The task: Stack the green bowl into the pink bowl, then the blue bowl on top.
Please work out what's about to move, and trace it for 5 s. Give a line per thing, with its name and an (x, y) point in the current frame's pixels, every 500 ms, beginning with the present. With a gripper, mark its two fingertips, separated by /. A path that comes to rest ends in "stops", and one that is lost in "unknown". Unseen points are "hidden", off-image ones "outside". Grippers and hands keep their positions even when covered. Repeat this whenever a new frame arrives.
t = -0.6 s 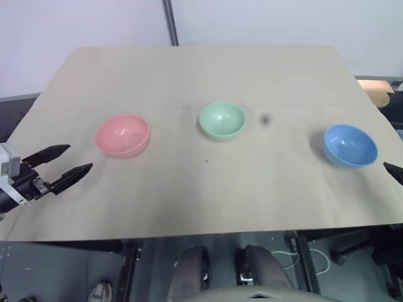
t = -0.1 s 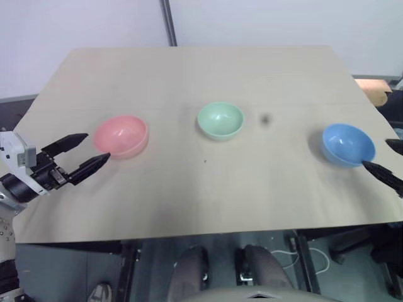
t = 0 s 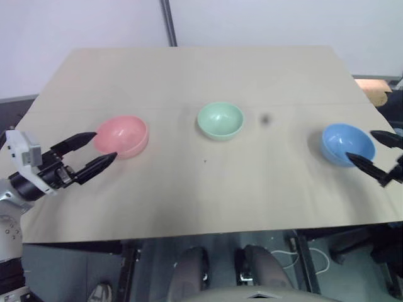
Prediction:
pink bowl: (122, 137) (121, 132) (120, 128) (151, 135) (191, 150) (199, 161) stops
green bowl: (222, 121) (222, 121) (222, 121) (222, 121) (222, 121) (222, 121) (222, 121) (224, 120) (225, 107) (208, 136) (198, 159)
left gripper: (97, 133)/(117, 153) (110, 135)/(125, 150) (124, 137)/(132, 148) (155, 153)/(159, 158) (186, 174)/(186, 177) (186, 159)/(183, 188) (163, 131)/(174, 155) (152, 135)/(165, 157) (149, 132)/(164, 152) (148, 129)/(164, 148) (162, 132)/(170, 156)
right gripper: (370, 132)/(346, 153) (338, 134)/(318, 159) (306, 136)/(291, 165) (298, 138)/(284, 169) (305, 140)/(289, 170) (307, 133)/(290, 164) (262, 120)/(253, 149) (236, 124)/(234, 141) (230, 125)/(229, 133) (217, 146)/(220, 160) (266, 144)/(261, 161)

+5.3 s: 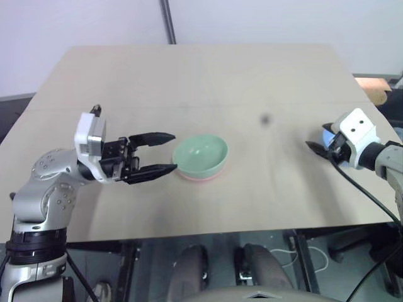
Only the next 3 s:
pink bowl: (200, 159) (200, 159) (200, 159) (210, 159) (201, 159) stops
green bowl: (200, 157) (200, 157) (200, 157) (210, 155) (201, 155) stops
blue bowl: (349, 145) (353, 140) (230, 116) (219, 151) (205, 150) (201, 149) (201, 149)
left gripper: (176, 137)/(178, 165) (184, 138)/(186, 167) (153, 130)/(164, 150) (149, 133)/(161, 152) (150, 131)/(163, 149) (152, 133)/(165, 152) (142, 141)/(157, 159)
right gripper: (322, 125)/(305, 142) (331, 140)/(323, 142) (221, 135)/(214, 143) (218, 133)/(213, 170) (224, 111)/(211, 137) (229, 118)/(214, 138) (277, 133)/(263, 157)

